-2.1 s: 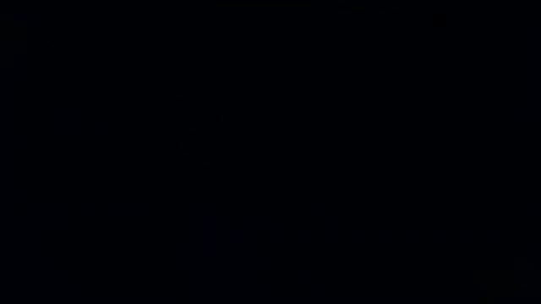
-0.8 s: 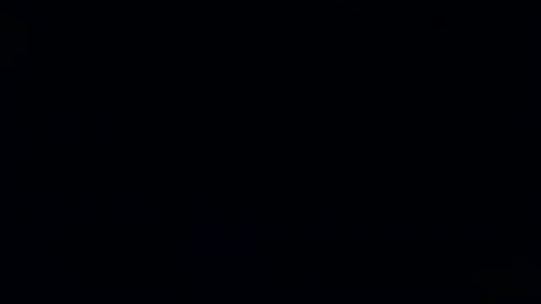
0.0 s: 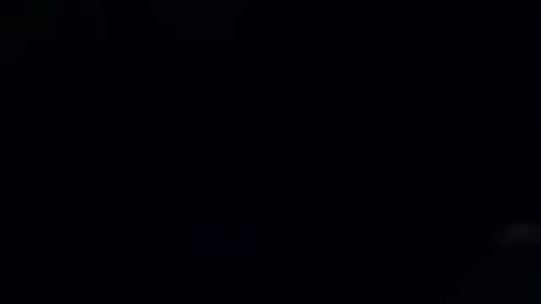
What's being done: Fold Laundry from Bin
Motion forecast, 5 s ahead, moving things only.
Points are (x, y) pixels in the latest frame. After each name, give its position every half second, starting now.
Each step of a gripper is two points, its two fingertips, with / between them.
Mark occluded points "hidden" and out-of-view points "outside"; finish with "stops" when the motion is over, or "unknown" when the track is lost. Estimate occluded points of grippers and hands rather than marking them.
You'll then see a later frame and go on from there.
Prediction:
navy Puma boxer briefs: (270, 152) (270, 152) (249, 135) (225, 101) (279, 68) (249, 38) (260, 38) (289, 46) (318, 55) (347, 63) (331, 69)

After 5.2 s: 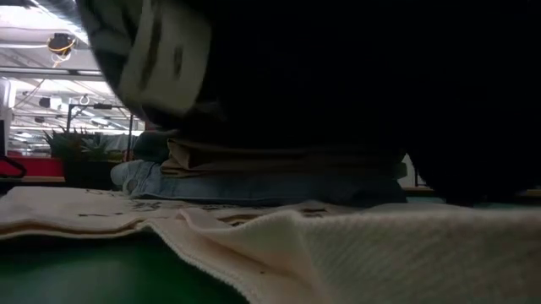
navy Puma boxer briefs: (325, 72) (299, 132) (288, 156) (283, 165) (283, 165) (283, 165) (283, 165) (286, 162) (292, 158) (298, 157) (299, 158)
left gripper: outside (149, 40)/(183, 25) (151, 41)/(200, 19) (161, 43)/(199, 25) (175, 51)/(196, 37) (186, 57)/(194, 46) stops
right gripper: outside (489, 11)/(509, 4) (490, 14)/(510, 6) (449, 42)/(474, 35) (380, 86)/(414, 83) (325, 121)/(361, 121) (323, 122)/(340, 123) (344, 110)/(350, 111) (383, 91)/(389, 91) (411, 86)/(426, 85) (384, 77)/(412, 75)

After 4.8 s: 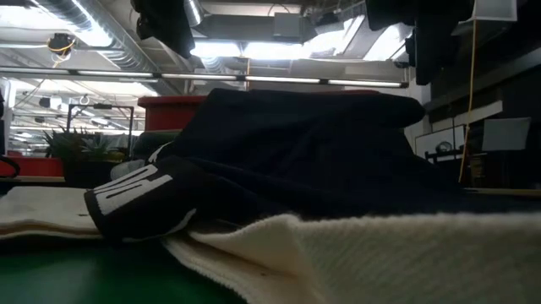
navy Puma boxer briefs: (299, 158) (299, 158) (299, 158) (299, 158) (301, 159) (304, 160) (305, 160) (304, 160) (296, 155) (282, 148) (279, 143)
left gripper: (187, 58)/(195, 46) (187, 58)/(195, 46) (187, 58)/(196, 46) (188, 58)/(196, 46) (188, 58)/(197, 46) (218, 61)/(223, 50) (232, 110)/(242, 101) (227, 105)/(233, 101) (194, 94)/(199, 91) (167, 80)/(172, 79) (151, 71)/(158, 69)
right gripper: (421, 85)/(448, 83) (329, 65)/(359, 62) (302, 97)/(327, 98) (303, 109)/(320, 109) (328, 100)/(336, 100) (375, 97)/(382, 97) (382, 96)/(389, 96) (385, 96)/(392, 96) (361, 96)/(367, 96) (334, 77)/(340, 77) (334, 69)/(340, 69)

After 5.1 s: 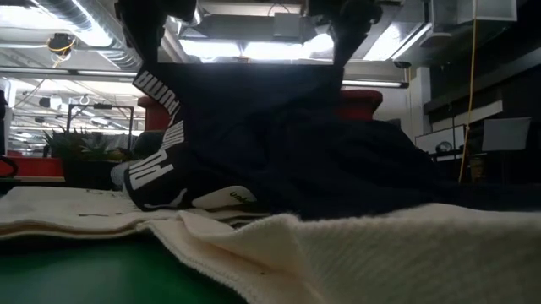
navy Puma boxer briefs: (279, 142) (283, 127) (294, 109) (296, 122) (296, 142) (295, 160) (290, 165) (283, 165) stops
left gripper: (148, 69)/(156, 68) (155, 38)/(165, 36) outside outside outside (177, 119)/(188, 115) (176, 123)/(188, 119) (178, 123)/(190, 118) (181, 123)/(191, 118) (183, 123)/(193, 118) (185, 114)/(196, 109)
right gripper: (336, 69)/(341, 69) (370, 50)/(378, 50) (456, 12)/(467, 12) (485, 44)/(498, 44) (500, 95)/(513, 95) (513, 138)/(529, 138) (519, 149)/(539, 149) (513, 161)/(537, 155) (498, 184)/(525, 172) (487, 204)/(515, 190) (495, 209)/(516, 204)

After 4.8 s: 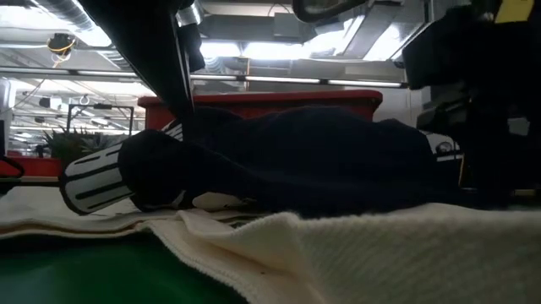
navy Puma boxer briefs: (283, 165) (283, 165) (283, 165) (285, 166) (290, 165) (292, 163) (300, 145) (304, 85) (304, 45) (298, 52) (284, 76)
left gripper: (183, 123)/(193, 118) (189, 100)/(201, 95) (172, 122)/(186, 118) (159, 202)/(185, 190) (156, 211)/(176, 207) (154, 198)/(170, 196) (152, 128)/(167, 126) outside outside (207, 8)/(214, 8) (200, 39)/(206, 37)
right gripper: (490, 209)/(511, 203) (503, 209)/(524, 205) (510, 208)/(526, 206) (511, 208)/(526, 206) (511, 208)/(526, 206) (512, 205)/(527, 203) (520, 160)/(533, 160) outside outside (363, 39)/(370, 39) (359, 47)/(365, 47)

